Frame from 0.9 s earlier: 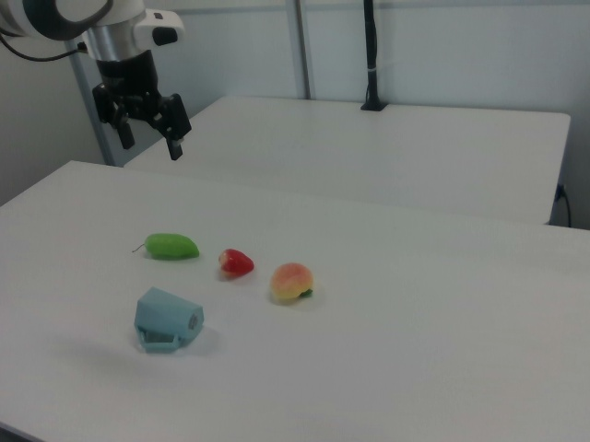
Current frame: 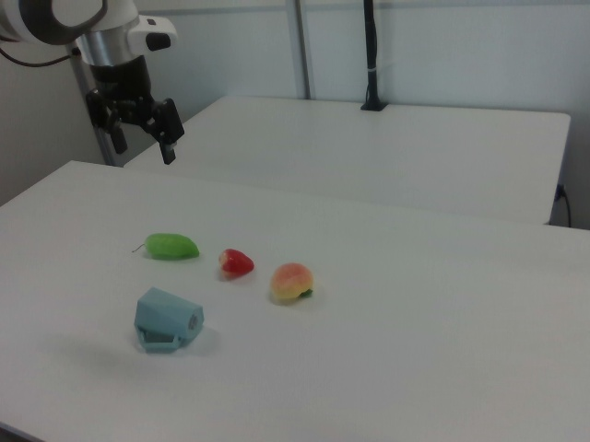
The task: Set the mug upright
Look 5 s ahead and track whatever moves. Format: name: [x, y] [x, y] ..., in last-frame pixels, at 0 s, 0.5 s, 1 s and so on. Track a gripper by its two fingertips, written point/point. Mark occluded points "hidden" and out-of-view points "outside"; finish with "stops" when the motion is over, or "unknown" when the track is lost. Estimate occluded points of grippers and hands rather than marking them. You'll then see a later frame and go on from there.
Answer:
light blue mug: [168, 320] [168, 320] [168, 320] [168, 320] [168, 320] [168, 320] [168, 320] [166, 320] [155, 308] [150, 289] [160, 273]
gripper: [170, 162]/[127, 153] [169, 166]/[125, 156] [136, 162]/[98, 161] [115, 198]/[86, 204] [126, 246]/[103, 254] [151, 274]/[130, 285] [171, 295]/[149, 308] [178, 307]/[168, 315] [177, 305]/[174, 308] [160, 274]/[157, 274] [171, 262]/[167, 261]

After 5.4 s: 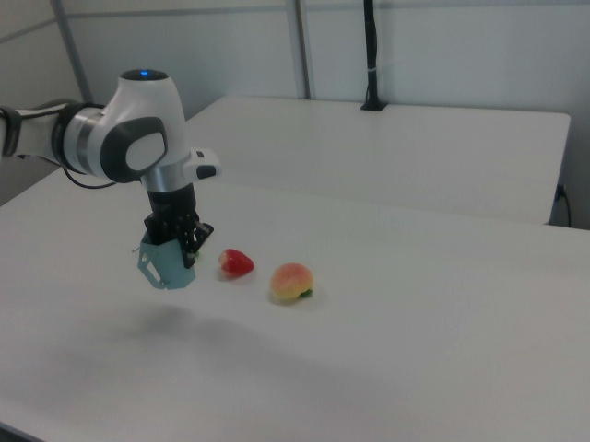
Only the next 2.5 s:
light blue mug: [167, 261] [176, 278] [183, 292] stops
gripper: [191, 266]/[187, 265] [205, 294]/[201, 293] [212, 299]/[194, 296] [213, 237]/[174, 228] [169, 170]/[134, 155] [178, 160]/[137, 148]

